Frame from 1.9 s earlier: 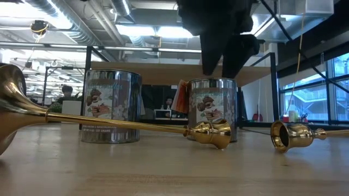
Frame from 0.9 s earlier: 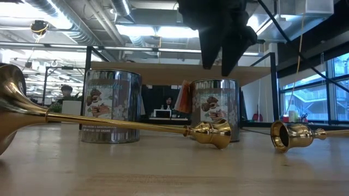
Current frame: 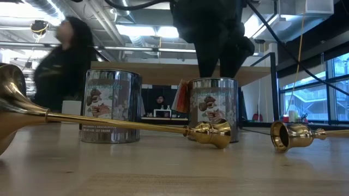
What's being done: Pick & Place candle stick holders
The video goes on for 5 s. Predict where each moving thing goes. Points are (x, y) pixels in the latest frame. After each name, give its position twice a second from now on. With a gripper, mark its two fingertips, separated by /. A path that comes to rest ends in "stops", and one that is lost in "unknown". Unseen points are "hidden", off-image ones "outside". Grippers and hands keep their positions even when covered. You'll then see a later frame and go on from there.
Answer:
robot's right gripper: (205, 82)/(224, 89) (192, 60)/(212, 73) (193, 56)/(209, 73) (196, 49)/(209, 72) (207, 61)/(219, 76) (203, 64)/(217, 77) (202, 79)/(216, 86) (203, 82)/(218, 89) (209, 105)/(223, 107) (198, 103)/(213, 106) (200, 120)/(215, 118)

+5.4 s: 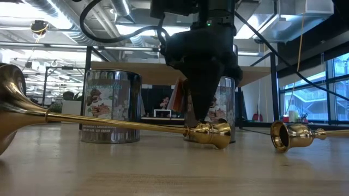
silver candle tin with red tag: (209, 110) (215, 83) (198, 10) (197, 10) (192, 37) (189, 45) (187, 48) (184, 51) (183, 51) (183, 53) (183, 54)
robot's left gripper: outside outside outside outside (107, 0)/outside outside outside outside outside stops
robot's right gripper: (200, 119)/(216, 119) (206, 88)/(221, 97) outside/(202, 25) (198, 5)/(197, 24) (190, 38)/(192, 49) (181, 51)/(185, 59) (181, 54)/(185, 61) stops

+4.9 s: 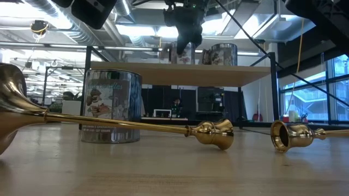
robot's right gripper: (179, 54)/(184, 61) (178, 54)/(183, 60) (172, 50)/(177, 58) (167, 49)/(172, 56) (162, 46)/(168, 51) (163, 18)/(168, 29) (193, 18)/(195, 28) (192, 41)/(192, 43) (184, 42)/(184, 42) (180, 48)/(180, 48) (181, 51)/(181, 51)

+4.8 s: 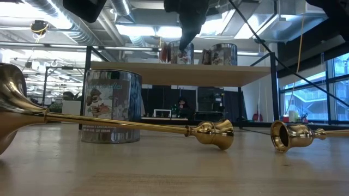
robot's left gripper: outside outside outside outside outside outside (124, 16)/(124, 16) outside outside outside outside
robot's right gripper: (181, 50)/(181, 50) (187, 43)/(187, 43) outside outside outside outside outside outside outside outside outside

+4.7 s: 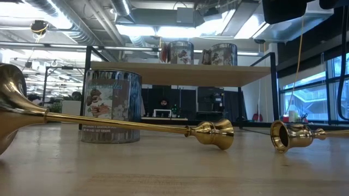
gold candlestick holder: hidden hidden hidden hidden hidden hidden hidden (52, 4) (106, 4) (115, 2) hidden

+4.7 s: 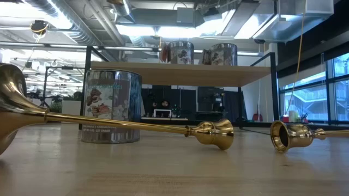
gold candlestick holder: (115, 1) hidden hidden hidden hidden (189, 11) (197, 14) (198, 12) (196, 13) (201, 13) (206, 12)

